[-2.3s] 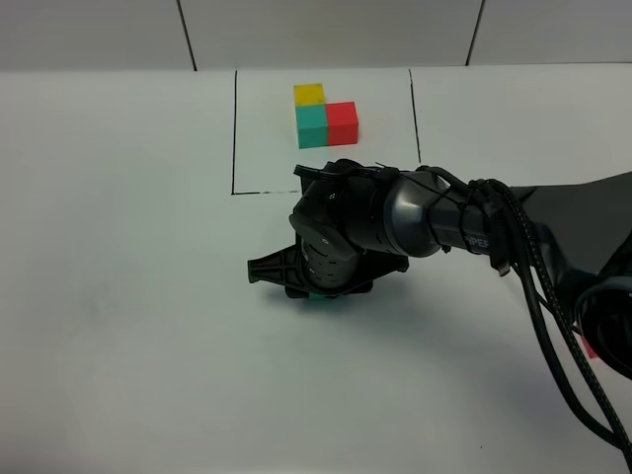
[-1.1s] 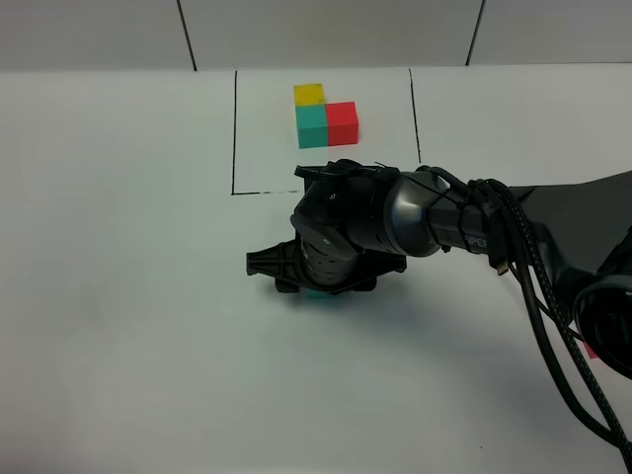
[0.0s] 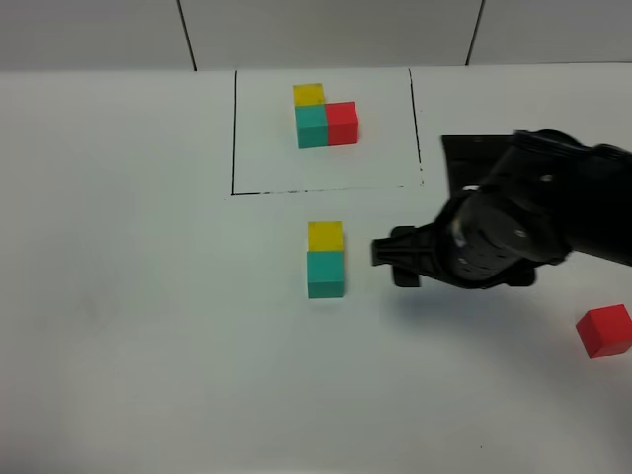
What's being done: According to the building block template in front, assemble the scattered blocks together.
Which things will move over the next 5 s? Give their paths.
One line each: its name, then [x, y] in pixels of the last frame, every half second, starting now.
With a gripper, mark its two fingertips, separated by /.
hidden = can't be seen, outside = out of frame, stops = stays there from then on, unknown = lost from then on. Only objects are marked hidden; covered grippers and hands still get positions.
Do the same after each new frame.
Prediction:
red cube: [605, 331] [605, 331] [605, 331] [605, 331] [605, 331] [606, 331] [606, 332] [572, 306] [531, 275] [456, 270] [399, 272]
black robot gripper: [414, 282]/[515, 281] [576, 300]/[630, 297] [610, 321]/[630, 309] [597, 338]/[630, 314] [591, 345]/[630, 317] [589, 349]/[627, 319] [587, 353]/[621, 322] [565, 331]/[589, 298] [538, 304]/[552, 270] [466, 297]/[471, 263] [408, 298]/[409, 264]

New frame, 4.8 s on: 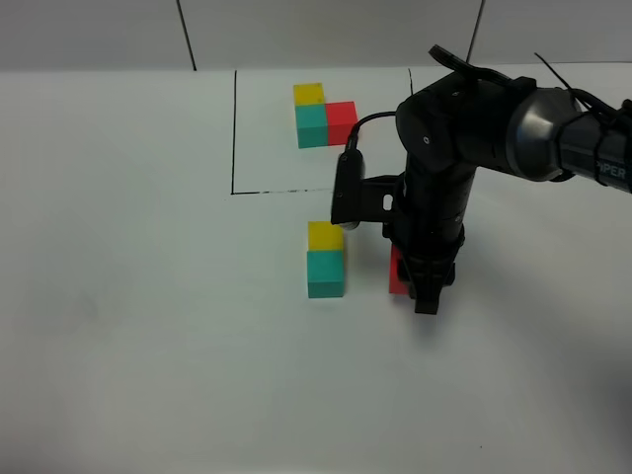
red cube: [408, 270] [387, 276] [366, 276] [365, 279] [364, 279] [363, 277] [361, 276] [360, 275] [357, 275] [353, 274] [352, 274]
black robot gripper: [417, 295]/[418, 262] [395, 301]/[397, 266] [374, 300]/[376, 266] [375, 303]/[376, 268] [375, 303]/[376, 269] [374, 301]/[375, 266] [373, 300]/[374, 265] [372, 300]/[373, 264] [369, 299]/[370, 264] stops

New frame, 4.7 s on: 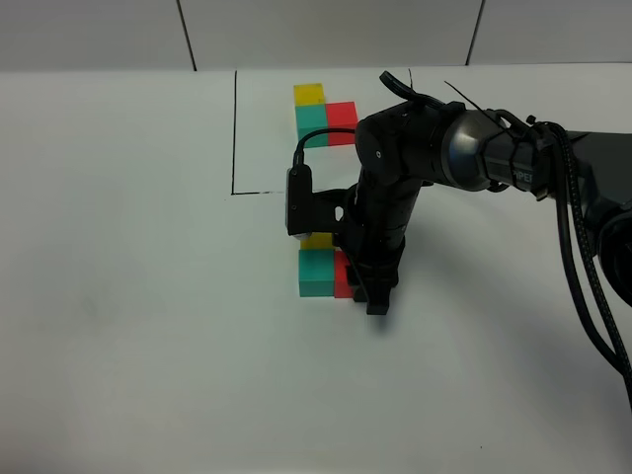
black robot gripper: [366, 298]/[366, 263] [366, 300]/[366, 262] [366, 306]/[366, 258] [391, 295]/[391, 251] [518, 215]/[525, 183] outside outside outside outside outside outside

